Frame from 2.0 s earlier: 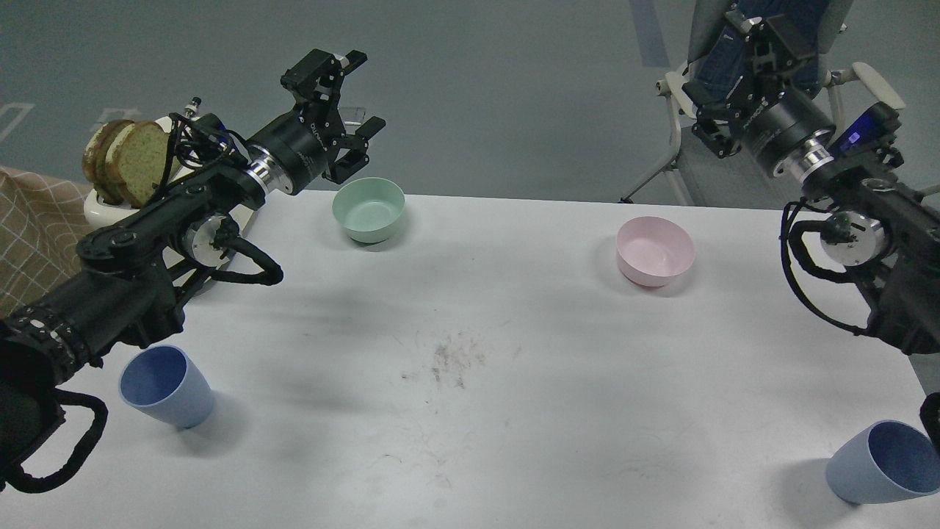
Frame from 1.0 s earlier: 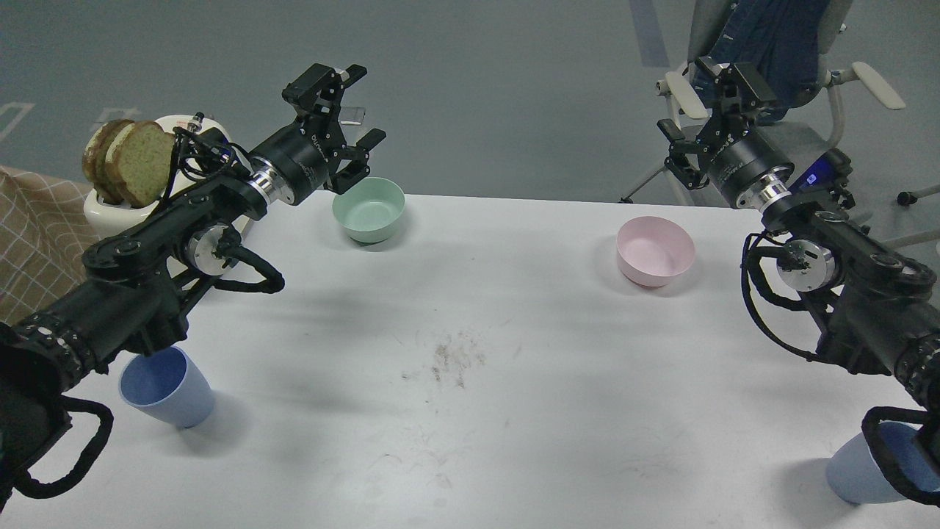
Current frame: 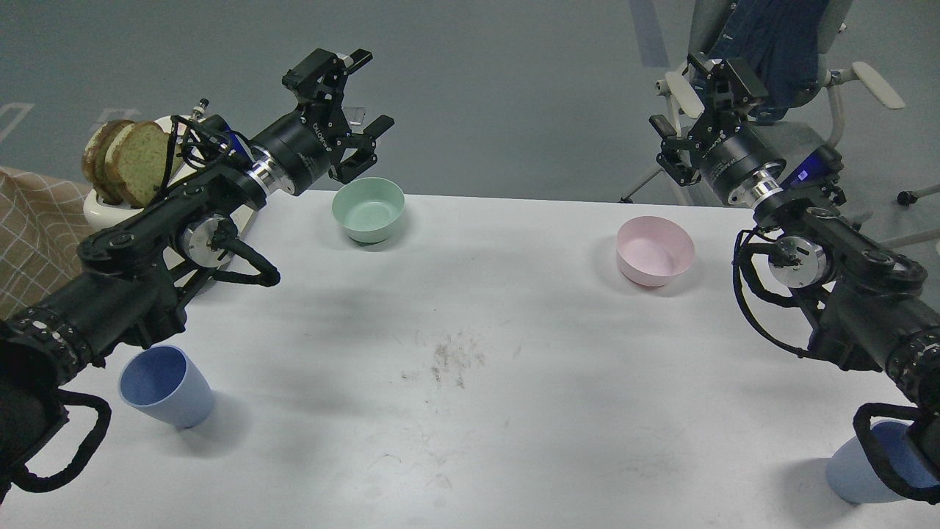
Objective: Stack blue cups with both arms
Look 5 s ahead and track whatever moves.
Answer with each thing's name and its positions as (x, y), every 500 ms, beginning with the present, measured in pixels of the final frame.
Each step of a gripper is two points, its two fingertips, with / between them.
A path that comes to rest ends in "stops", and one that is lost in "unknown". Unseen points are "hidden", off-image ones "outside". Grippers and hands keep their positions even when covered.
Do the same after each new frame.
blue cup: (166, 386) (166, 386) (166, 386) (166, 386) (166, 386) (166, 386) (166, 386) (167, 386) (168, 386) (174, 375) (227, 314)
left gripper: (370, 54)/(392, 121) (370, 53)/(393, 119) (370, 52)/(394, 118) (375, 49)/(399, 115) (376, 47)/(399, 113) (265, 79)/(264, 119) (91, 233)/(144, 263) (118, 325)/(161, 359) (133, 343)/(162, 370) (161, 350)/(147, 361) (207, 286)/(190, 297)

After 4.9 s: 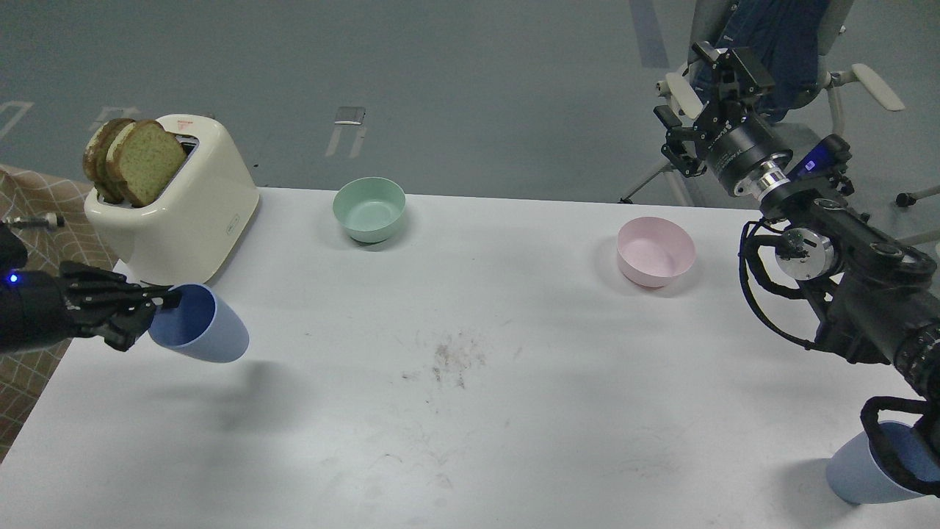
blue cup: (200, 323) (355, 273) (451, 296) (504, 332) (512, 339) stops
left gripper: (178, 297)/(162, 307) (342, 237)/(323, 250) (447, 263)/(428, 278) (503, 299)/(484, 314) (516, 307)/(493, 322) (544, 174)/(524, 181) (438, 29)/(446, 63) (460, 13)/(448, 70) (467, 18)/(454, 75) (464, 21)/(451, 78) (462, 27)/(448, 84)
right gripper: (695, 46)/(655, 109) (705, 14)/(663, 82) (705, 4)/(664, 73) (714, 0)/(666, 59) (712, 0)/(664, 60) (770, 0)/(738, 27) outside outside (922, 445)/(937, 454) (894, 448)/(921, 458) (896, 453)/(925, 464)

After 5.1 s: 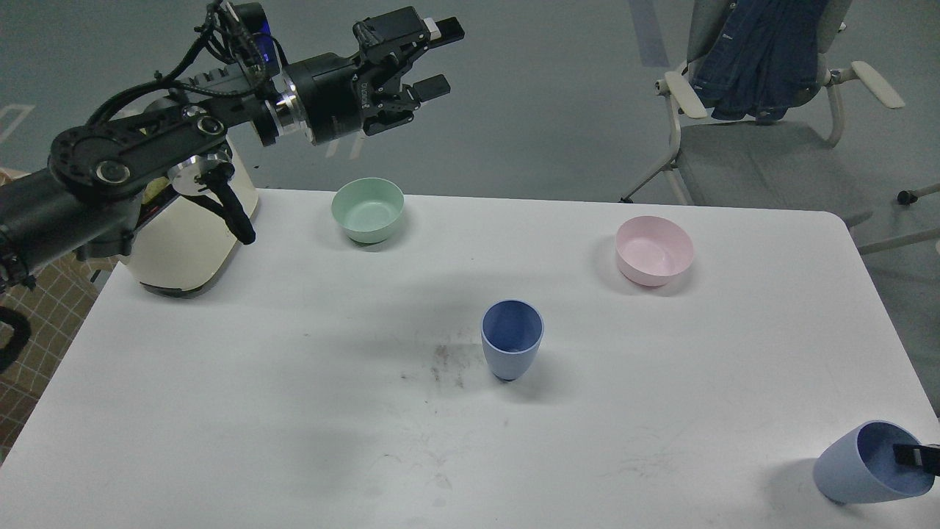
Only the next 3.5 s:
blue cup: (872, 463) (818, 315) (660, 233) (590, 262) (546, 282) (520, 300) (521, 314) (519, 325)
right gripper: (896, 454)/(925, 464) (848, 304)/(877, 315) (682, 206)/(709, 220) (606, 233)/(631, 246) (561, 252)/(583, 266) (530, 265)/(552, 279) (526, 258)/(546, 269) (523, 217)/(542, 225)

